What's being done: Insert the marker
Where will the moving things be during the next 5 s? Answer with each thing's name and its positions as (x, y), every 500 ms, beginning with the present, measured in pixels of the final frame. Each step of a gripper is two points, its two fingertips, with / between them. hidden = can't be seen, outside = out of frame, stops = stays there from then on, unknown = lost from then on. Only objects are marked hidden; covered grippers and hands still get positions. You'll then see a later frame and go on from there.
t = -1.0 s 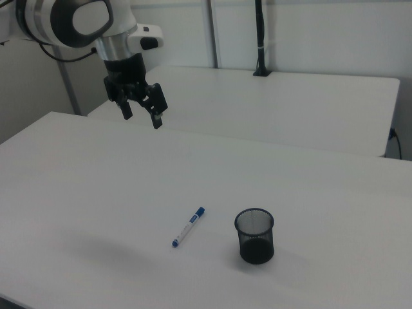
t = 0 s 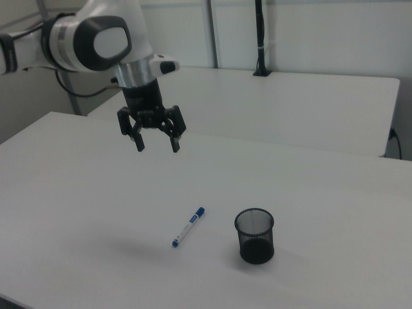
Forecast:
blue and white marker: (189, 227) (189, 227) (189, 227) (189, 227) (189, 223) (211, 193) (233, 168) (260, 179) (258, 194) (255, 210) (256, 219)
gripper: (176, 150)/(144, 150) (194, 182)/(167, 177) (204, 205)/(178, 201) (205, 217)/(188, 214) (202, 213)/(197, 212) (219, 172)/(214, 171) (249, 148)/(244, 147) (273, 157)/(267, 156) (271, 175)/(266, 173) (265, 191)/(260, 189) (265, 199)/(260, 197)

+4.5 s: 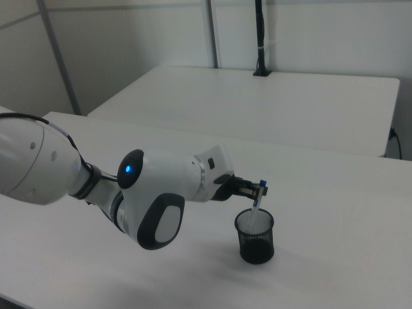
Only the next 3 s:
blue and white marker: (255, 210) (255, 219) (256, 228) stops
gripper: (265, 190)/(260, 188) (265, 198)/(260, 197) (272, 201)/(255, 195) (274, 186)/(247, 175) (239, 150)/(215, 141) (171, 131)/(149, 123) (156, 139)/(133, 131)

